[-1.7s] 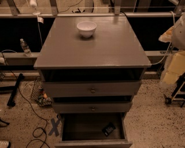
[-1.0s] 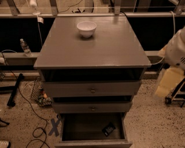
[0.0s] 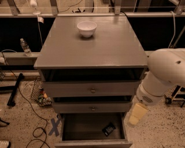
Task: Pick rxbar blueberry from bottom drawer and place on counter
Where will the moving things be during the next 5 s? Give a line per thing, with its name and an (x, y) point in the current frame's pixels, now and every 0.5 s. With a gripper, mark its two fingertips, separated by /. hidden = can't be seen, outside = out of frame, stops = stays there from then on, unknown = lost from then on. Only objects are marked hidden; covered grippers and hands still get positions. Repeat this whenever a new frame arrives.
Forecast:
robot gripper: (131, 125)/(137, 90) (125, 126)/(134, 96) (123, 127)/(133, 97) (120, 125)/(133, 102) (117, 124)/(134, 107) (114, 123)/(135, 115) (110, 123)/(134, 122) (107, 122)/(132, 124) (105, 123)/(131, 127) (97, 124)/(122, 129) (93, 124)/(116, 132)

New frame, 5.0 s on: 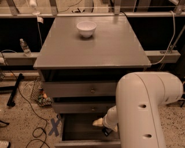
robot gripper: (93, 124)/(116, 132) (93, 125)/(115, 135) (93, 125)/(114, 136) (93, 125)/(114, 136) (94, 125)/(114, 136) (95, 124)/(114, 136) (95, 124)/(114, 136) (96, 123)/(115, 135) (98, 122)/(116, 134) (102, 125)/(113, 132) (106, 126)/(111, 130)

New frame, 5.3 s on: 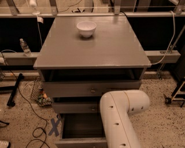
dark blue rxbar snack bar: hidden hidden hidden (113, 125) (115, 122) (116, 122) (116, 125) (115, 126) (115, 128) (113, 132) (112, 135)
robot gripper: (107, 126)/(110, 128) (107, 125)/(110, 128) (108, 125)/(111, 127) (110, 124)/(112, 127) (112, 121)/(114, 124) (113, 121)/(115, 123) (112, 125)/(115, 126) (112, 126)/(115, 127) (112, 128)/(114, 130) (111, 132)/(113, 133) (110, 135)/(112, 137)

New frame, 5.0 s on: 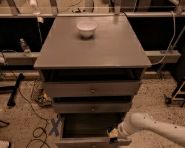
dark blue rxbar snack bar: (112, 135) (113, 130) (113, 125) (113, 121) (113, 119) (111, 113) (110, 107) (108, 100) (108, 95) (109, 90) (112, 83)
robot gripper: (110, 135)/(112, 137) (110, 131)/(112, 131) (111, 126)/(113, 126) (112, 122)/(113, 122) (112, 121)/(113, 121) (110, 116)/(111, 114) (109, 110)/(110, 108) (108, 102)/(109, 101) (107, 98)/(109, 96) (109, 94)/(110, 92) (112, 86)/(113, 84)

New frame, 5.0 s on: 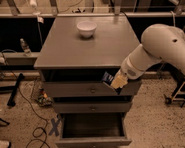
dark blue rxbar snack bar: (112, 83) (113, 67) (112, 53) (108, 50) (105, 47) (103, 45) (102, 45) (102, 45) (102, 49) stops
robot gripper: (112, 86)/(113, 84) (114, 70)/(114, 68) (112, 56)/(112, 53) (109, 53)/(109, 50) (105, 50)/(106, 47) (103, 47)/(103, 45) (103, 47)/(103, 45) (102, 48)/(103, 42) (99, 54)/(103, 38) (107, 51)/(110, 35) (121, 46)/(122, 31)

